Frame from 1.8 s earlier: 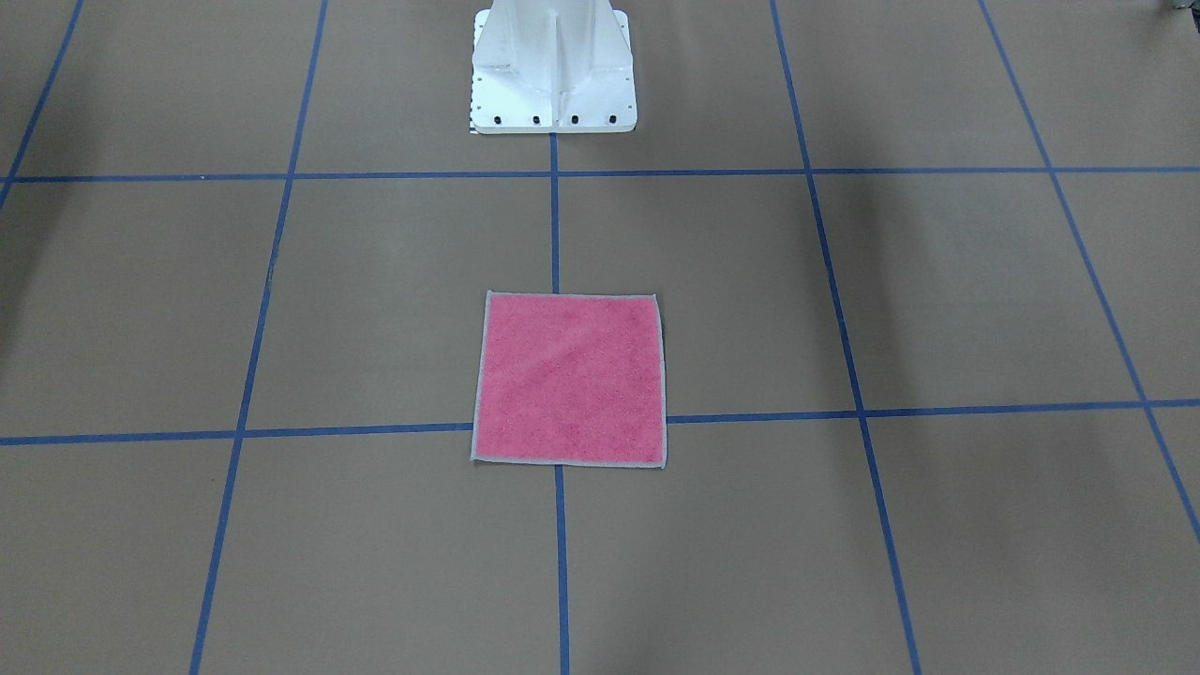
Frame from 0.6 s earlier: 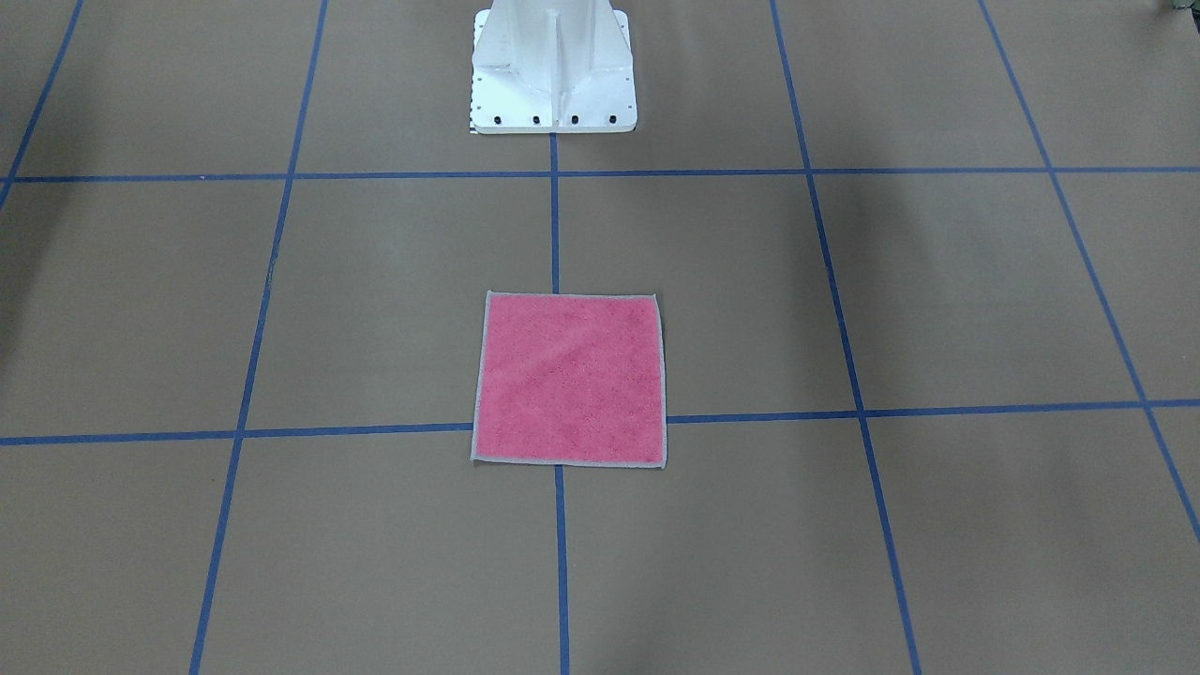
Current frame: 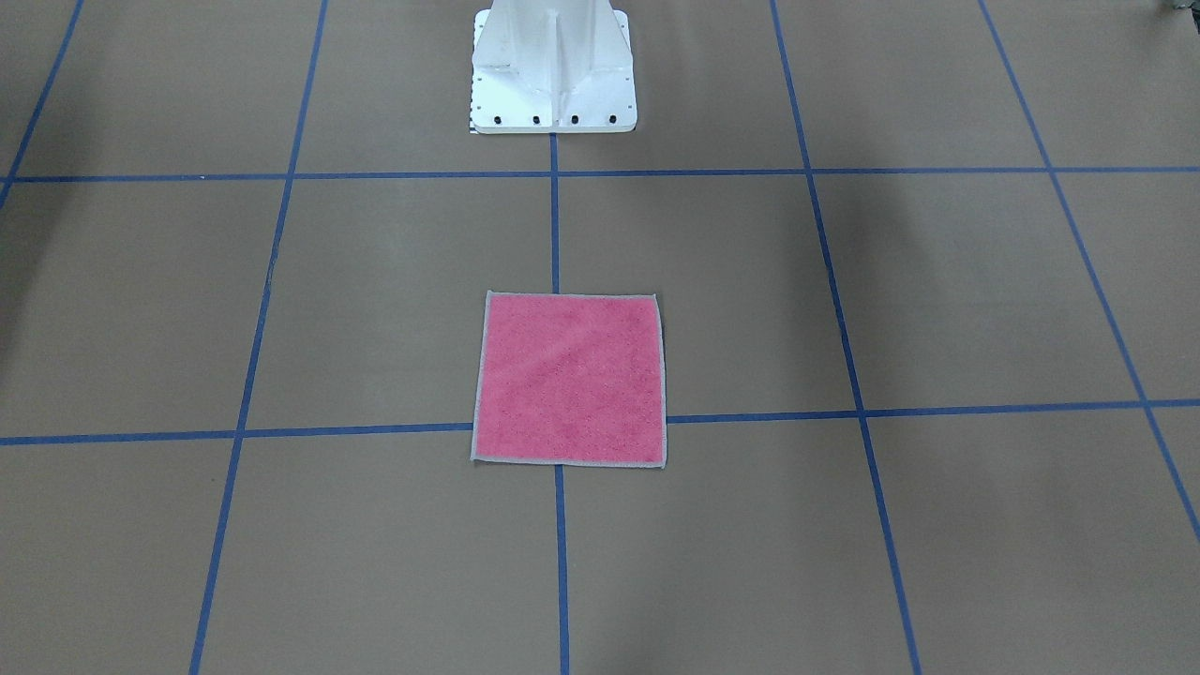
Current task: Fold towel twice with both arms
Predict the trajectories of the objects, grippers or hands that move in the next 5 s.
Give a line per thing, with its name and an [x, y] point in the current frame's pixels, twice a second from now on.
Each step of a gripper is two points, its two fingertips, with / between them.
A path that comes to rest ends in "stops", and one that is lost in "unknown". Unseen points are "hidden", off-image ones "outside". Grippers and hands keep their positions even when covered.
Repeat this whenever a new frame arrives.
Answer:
robot's left gripper: outside outside [1119, 320]/[1053, 306] [973, 329]/[915, 323] [827, 325]/[772, 332] [742, 307]/[691, 320] [689, 291]/[638, 304] [670, 293]/[631, 305] [658, 295]/[633, 302] stops
robot's right gripper: outside outside outside [45, 301]/outside [178, 311]/[112, 307] [330, 315]/[271, 299] [397, 307]/[341, 287] [434, 305]/[381, 289] stops

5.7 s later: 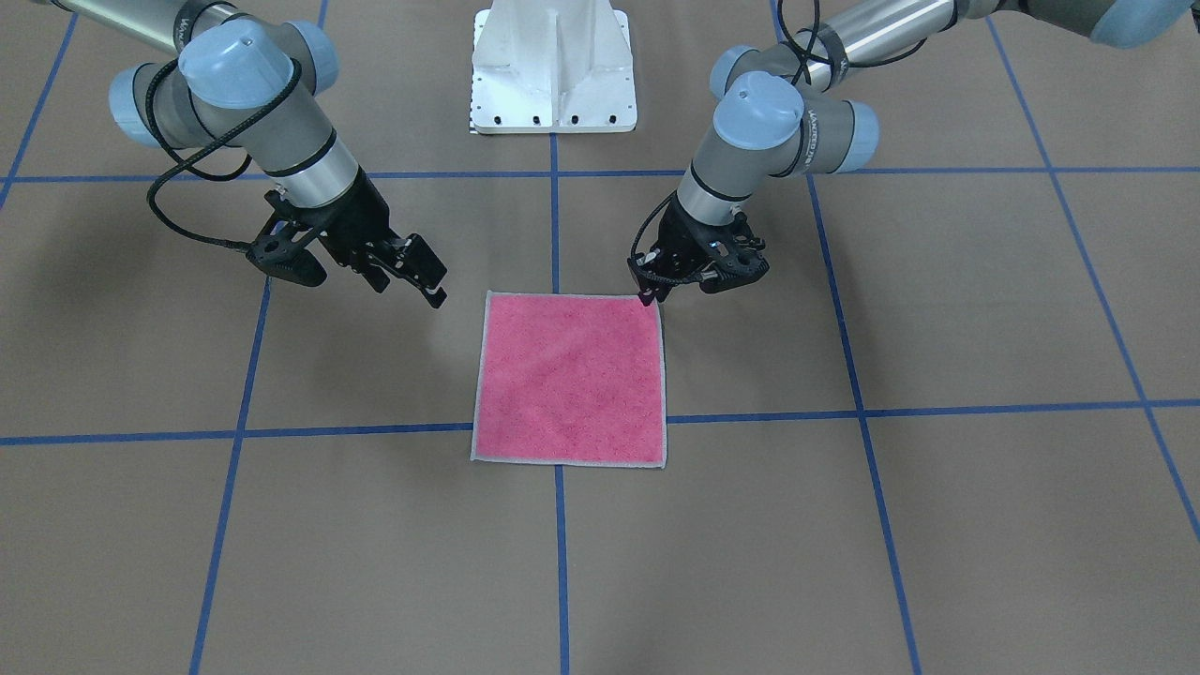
robot's right gripper: [439, 304]/[388, 290] [443, 303]/[391, 289] [469, 294]/[420, 277] [496, 293]/[457, 270] [502, 303]/[470, 283] [502, 304]/[475, 286] [503, 303]/[477, 286] [512, 310]/[488, 294] [508, 308]/[490, 296] [500, 303]/[489, 295] [497, 300]/[492, 297]

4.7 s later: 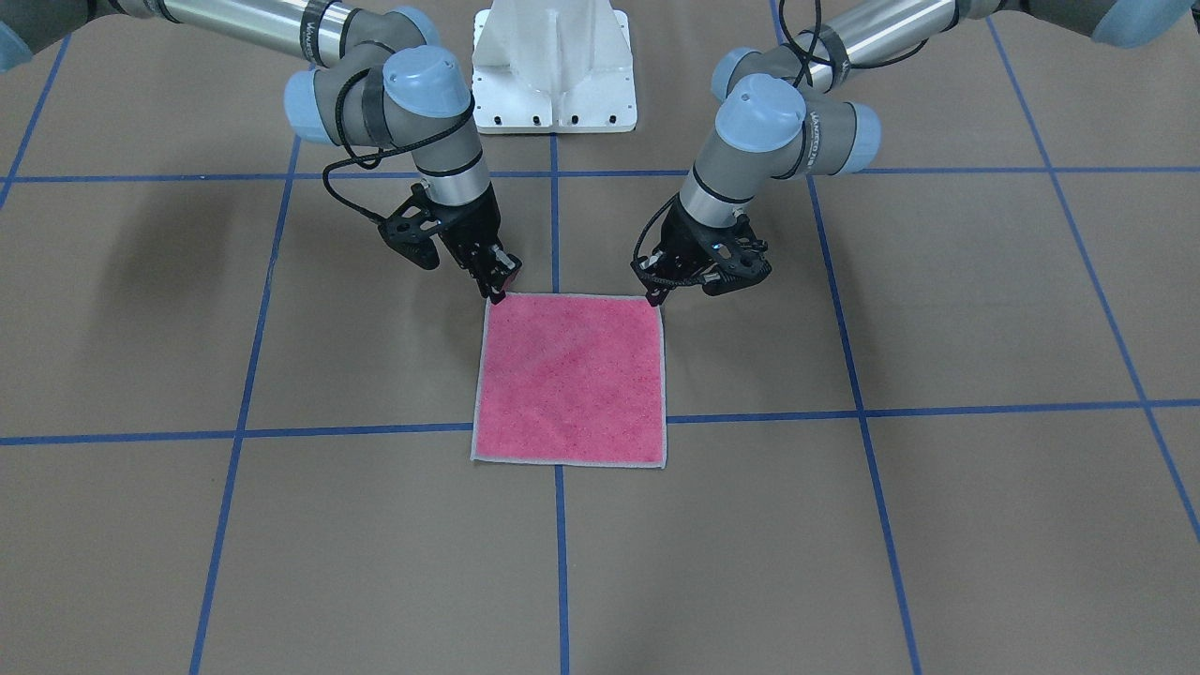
pink and grey towel: [570, 379] [566, 374] [562, 370] [558, 369] [554, 371] [549, 373] [549, 385] [549, 397] stops
robot's left gripper: [649, 304]/[649, 304] [649, 304]/[649, 304] [643, 300]/[643, 300] [629, 283]/[629, 283] [632, 292]/[632, 292] [626, 321]/[626, 321] [627, 347]/[627, 347] [634, 369]/[634, 369] [637, 385]/[637, 385] [646, 403]/[646, 403] [644, 408]/[644, 408]
robot's right gripper: [500, 302]/[489, 295] [495, 299]/[494, 299] [488, 292]/[487, 291] [472, 272]/[472, 272] [463, 280]/[463, 280] [445, 312]/[445, 311] [445, 343]/[445, 343] [441, 363]/[441, 363] [451, 384]/[451, 384] [449, 398]/[449, 397] [449, 400]/[449, 400]

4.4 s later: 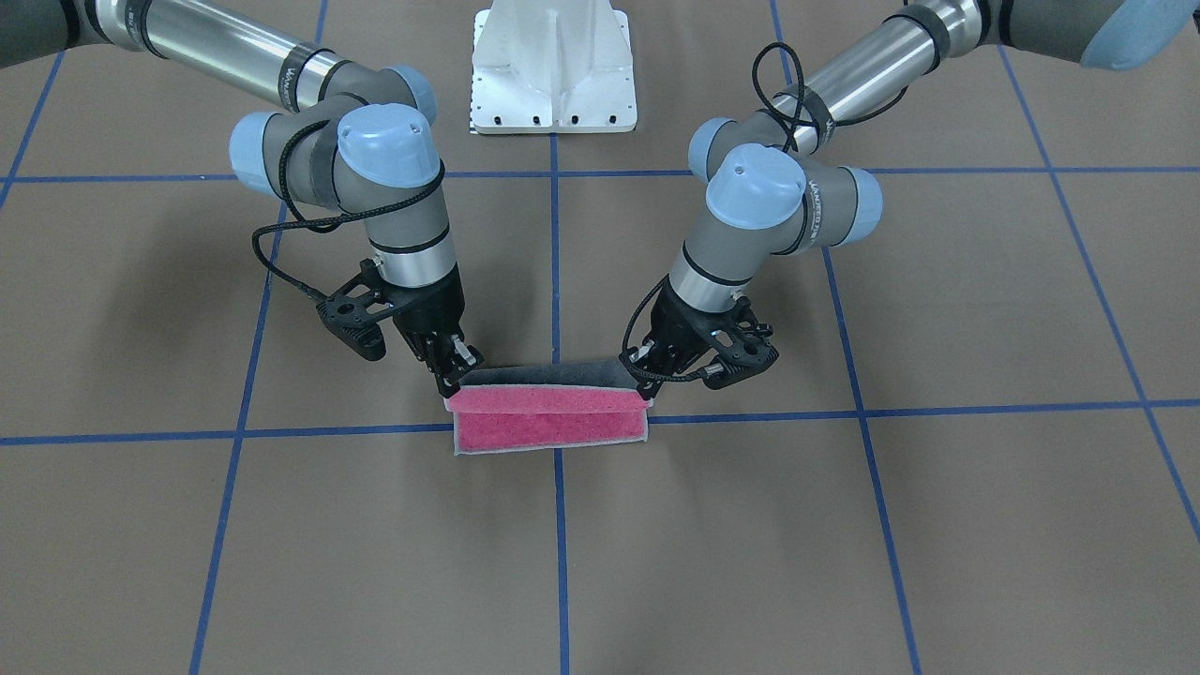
robot's left gripper: [645, 401]/[645, 401] [645, 407]/[645, 407] [639, 411]/[639, 411] [643, 419]/[643, 419] [648, 441]/[644, 443] [676, 457]/[650, 470] [674, 447]/[626, 468] [676, 411]/[621, 430] [676, 392]/[621, 409] [668, 376]/[617, 390] [656, 380]/[623, 389]
robot's right gripper: [449, 396]/[449, 396] [449, 400]/[449, 399] [454, 407]/[454, 407] [454, 412]/[452, 410] [453, 431]/[429, 411] [456, 436]/[420, 407] [457, 436]/[403, 403] [404, 438]/[340, 415] [308, 439]/[233, 430] [244, 441]/[162, 444] [238, 440]/[155, 444]

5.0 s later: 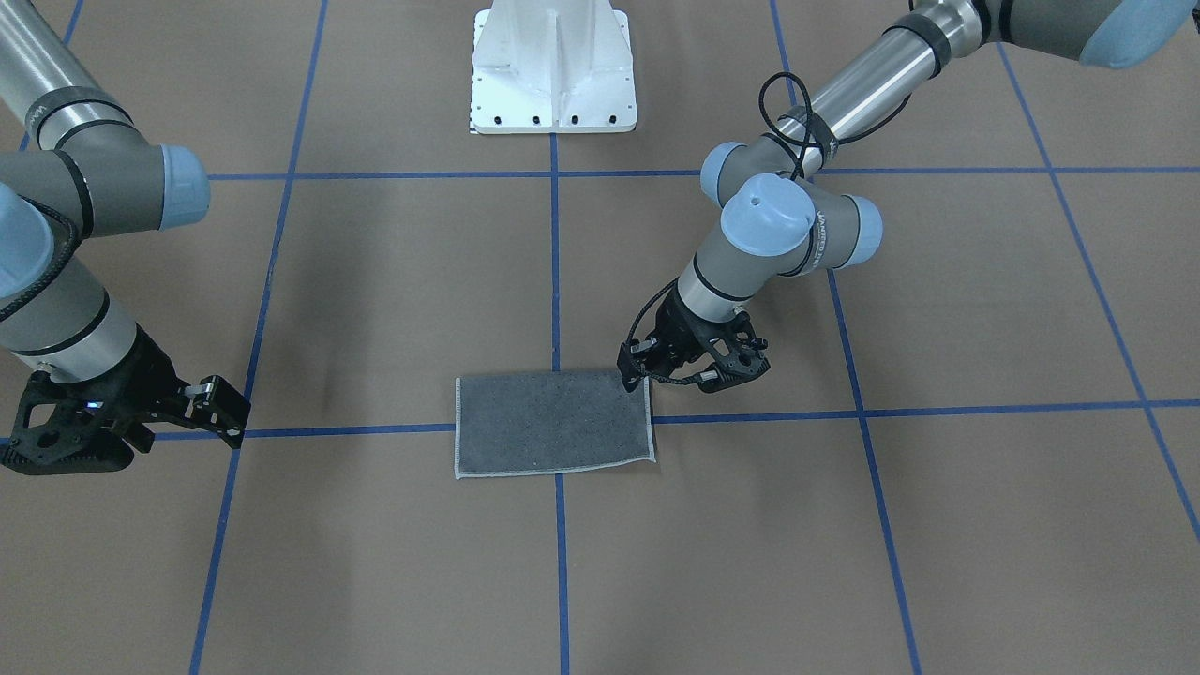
pink and grey towel: [555, 422] [555, 422] [555, 422] [555, 422] [555, 422] [555, 422] [559, 420] [564, 418] [568, 416] [581, 410] [572, 411]
robot's left gripper: [656, 380]/[623, 389] [651, 382]/[626, 388] [648, 382]/[626, 387] [644, 383]/[630, 386] [644, 382]/[630, 386] [641, 382]/[631, 385] [638, 382]/[633, 384] [636, 382]/[635, 383] [653, 374]/[652, 374] [662, 368]/[660, 368] [640, 365]/[639, 366]

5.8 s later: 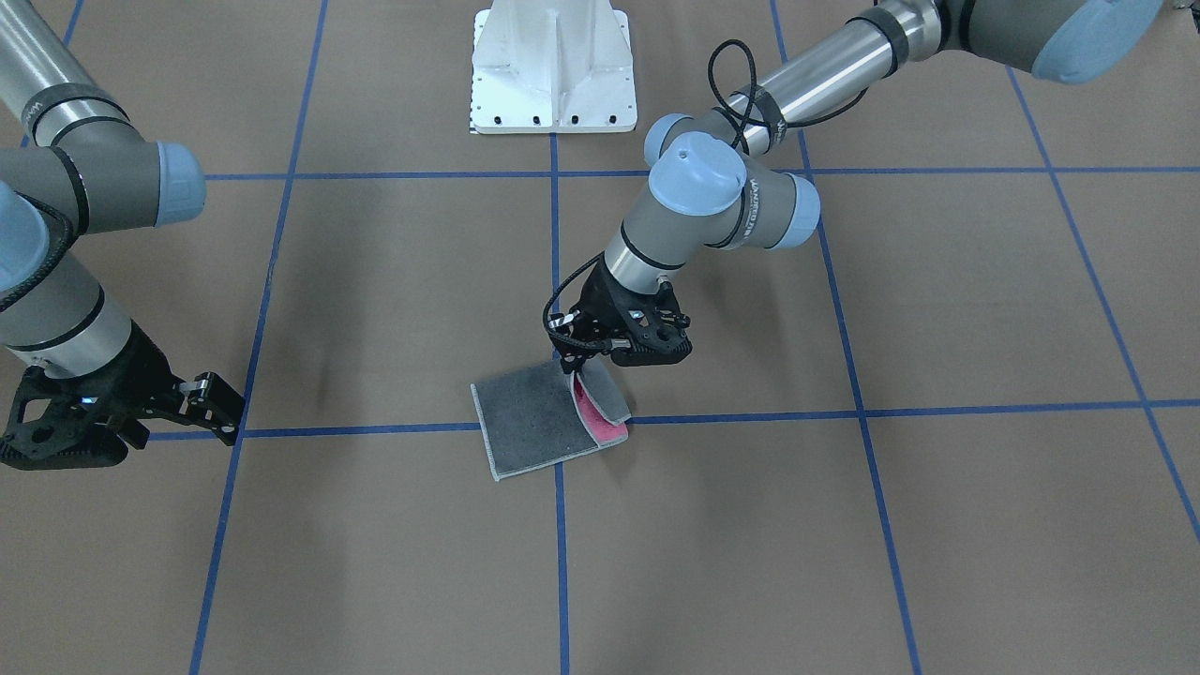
pink and grey towel: [551, 414] [537, 422] [526, 429] [524, 432] [522, 435] stops
robot's left gripper: [567, 371]/[566, 371] [518, 378]/[517, 378] [499, 382]/[498, 382] [498, 398]/[496, 398] [485, 404]/[484, 404] [474, 417]/[473, 417] [467, 417]/[465, 417] [460, 410]/[457, 410] [476, 406]/[432, 409] [509, 397]/[433, 403] [593, 388]/[512, 392]
robot's right gripper: [233, 437]/[150, 440] [232, 437]/[150, 440] [232, 437]/[150, 440] [232, 437]/[150, 440] [232, 438]/[150, 440] [232, 438]/[149, 440] [232, 438]/[149, 440] [232, 438]/[149, 440] [233, 436]/[151, 439] [234, 433]/[151, 437] [168, 432]/[80, 439]

